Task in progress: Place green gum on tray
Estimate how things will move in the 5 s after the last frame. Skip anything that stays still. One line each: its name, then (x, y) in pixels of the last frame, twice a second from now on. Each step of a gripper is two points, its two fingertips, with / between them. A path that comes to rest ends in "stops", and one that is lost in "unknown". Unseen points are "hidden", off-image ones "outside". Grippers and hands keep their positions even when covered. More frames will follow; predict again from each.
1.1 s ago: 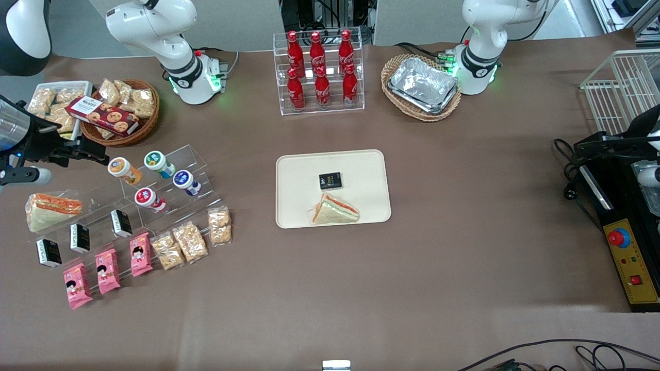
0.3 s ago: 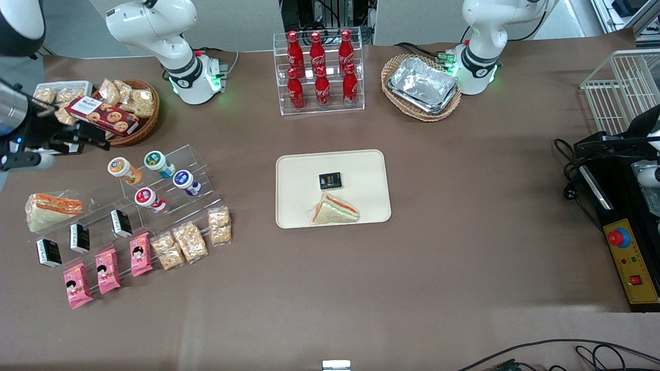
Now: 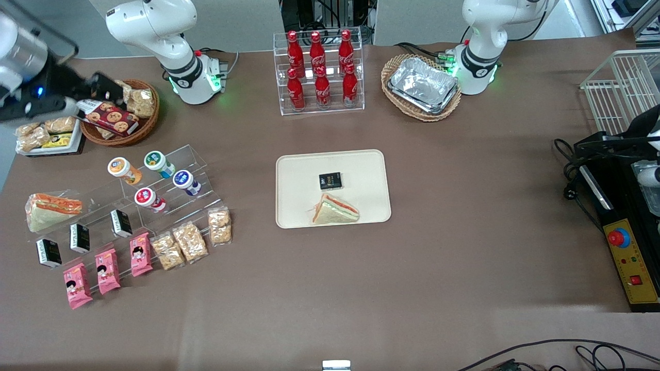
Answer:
green-lidded gum bottle: (159, 164) (159, 164) (159, 164) (159, 164) (159, 164) (159, 164) (159, 164) (160, 165) (159, 166) (167, 145) (179, 114)
gripper: (87, 117)/(125, 109) (109, 97)/(145, 91) (107, 100)/(142, 95) (120, 115)/(152, 110) (136, 142)/(166, 139) (142, 155)/(171, 153) (146, 159)/(174, 158) (149, 160)/(173, 159) (152, 162)/(168, 162) (137, 152)/(155, 150) (120, 101)/(141, 99)

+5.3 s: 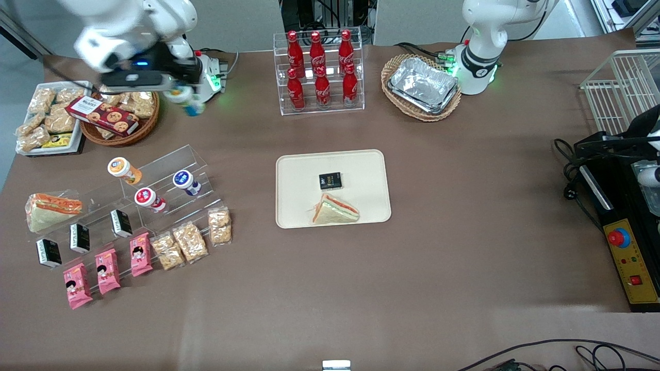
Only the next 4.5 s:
green-lidded gum bottle: (186, 99) (240, 136) (274, 163) (288, 176) hidden hidden hidden (299, 168) stops
gripper: (172, 92)/(193, 91) (243, 125)/(262, 126) (267, 160)/(284, 162) (285, 168)/(301, 169) (295, 163)/(310, 164) (295, 163)/(311, 165) (290, 165)/(315, 167) (251, 147)/(282, 151) (159, 140)/(195, 140) (81, 142)/(118, 138)

